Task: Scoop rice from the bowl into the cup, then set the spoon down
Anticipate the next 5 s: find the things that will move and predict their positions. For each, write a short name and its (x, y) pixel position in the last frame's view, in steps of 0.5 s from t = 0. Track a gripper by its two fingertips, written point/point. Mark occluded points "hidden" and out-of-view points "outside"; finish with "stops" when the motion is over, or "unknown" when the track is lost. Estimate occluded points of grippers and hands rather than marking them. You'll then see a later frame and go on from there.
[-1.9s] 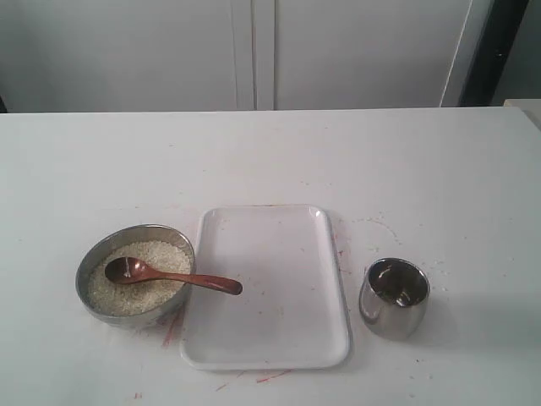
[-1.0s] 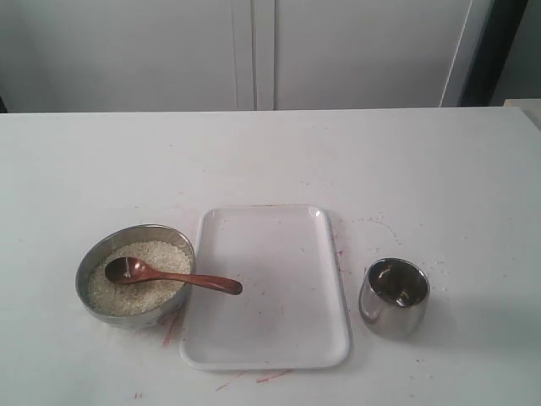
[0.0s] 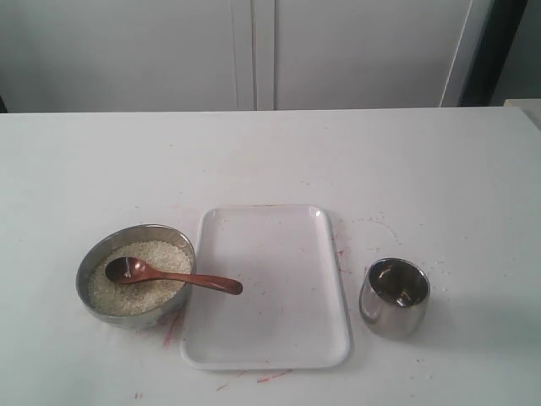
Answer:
robot's right gripper: outside outside outside (336, 6)/(336, 7) (306, 95)/(306, 95) (276, 222)/(276, 222) (235, 299)/(235, 298) (210, 240)/(210, 240) (218, 271)/(224, 246) (213, 308)/(226, 258) (209, 312)/(220, 265)

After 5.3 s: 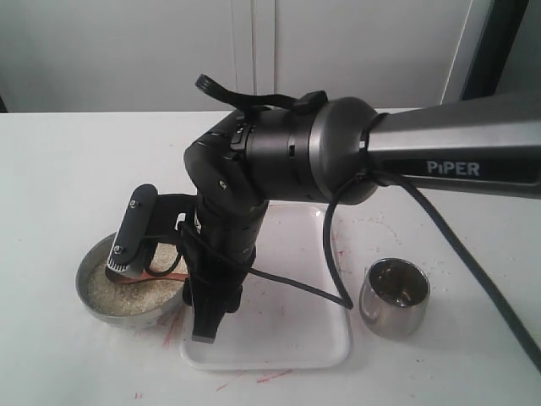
brown wooden spoon: (172, 276) (172, 276) (172, 276) (167, 281) (166, 278) (169, 267) (175, 259) hidden hidden hidden hidden
robot's right gripper: (209, 310)/(219, 263) (208, 309)/(219, 262) (211, 312)/(220, 270) (213, 300)/(217, 281) (218, 299)/(221, 284) (224, 289)/(226, 273) (242, 259)/(242, 243) (241, 222)/(236, 206) (235, 196)/(228, 181) (236, 210)/(228, 196) (234, 243)/(229, 228)

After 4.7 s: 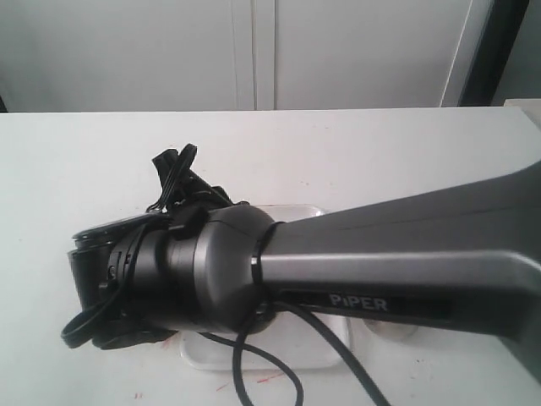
brown wooden spoon: hidden hidden hidden hidden hidden hidden hidden hidden (260, 249) (343, 252) (415, 252)
robot's right gripper: (238, 222)/(230, 208) (234, 251)/(229, 236) (225, 274)/(223, 258) (223, 289)/(225, 272) (235, 299)/(238, 282) (219, 309)/(224, 292) (220, 307)/(226, 290) (240, 293)/(247, 275) (307, 287)/(315, 268) (427, 302)/(436, 280) (490, 309)/(501, 290)

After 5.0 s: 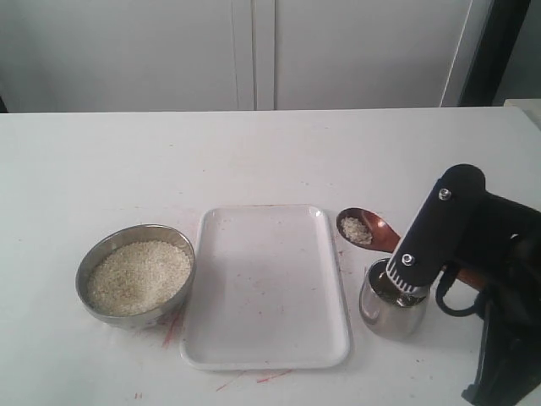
brown wooden spoon: (415, 252) (440, 246) (457, 257) (469, 278) (469, 273) (469, 267) (469, 261) (469, 255) (466, 249) stops
robot's right gripper: (490, 309)/(501, 290) (509, 302)/(521, 284) (531, 314)/outside outside outside outside outside outside outside outside outside

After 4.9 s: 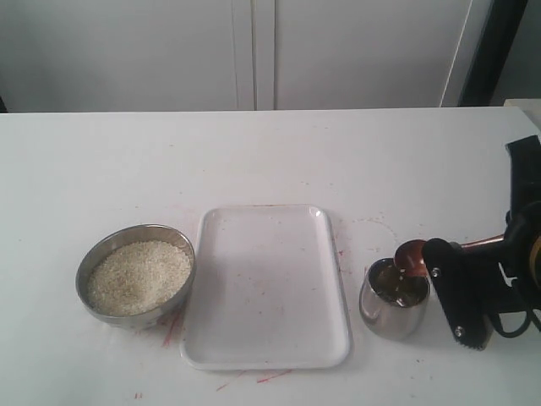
brown wooden spoon: (465, 249) (466, 248) (435, 218) (392, 185) (360, 97) (313, 152) (273, 237) (284, 272) (291, 283) (276, 277) (261, 274)
robot's right gripper: outside outside (510, 264)/(519, 245) (437, 260)/(454, 247) (430, 168)/(448, 153) (328, 208)/(343, 195) (308, 275)/(319, 262) (319, 300)/(328, 286) (328, 308)/(335, 293) (309, 298)/(316, 285) (295, 305)/(303, 292)

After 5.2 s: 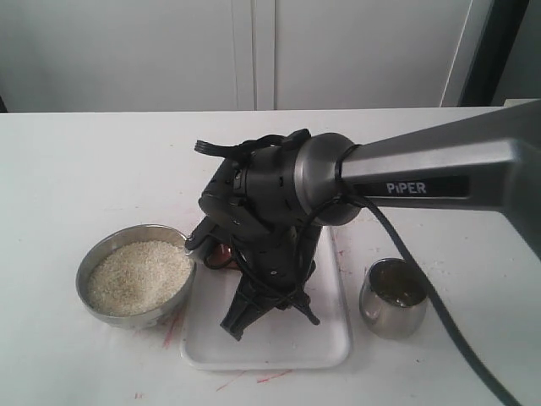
robot's right gripper: (288, 304)/(297, 292) (284, 304)/(293, 292) (285, 307)/(294, 295) (281, 313)/(299, 290) (278, 302)/(293, 287) (256, 210)/(261, 207) (283, 47)/(289, 45) outside outside outside (469, 350)/(472, 344)

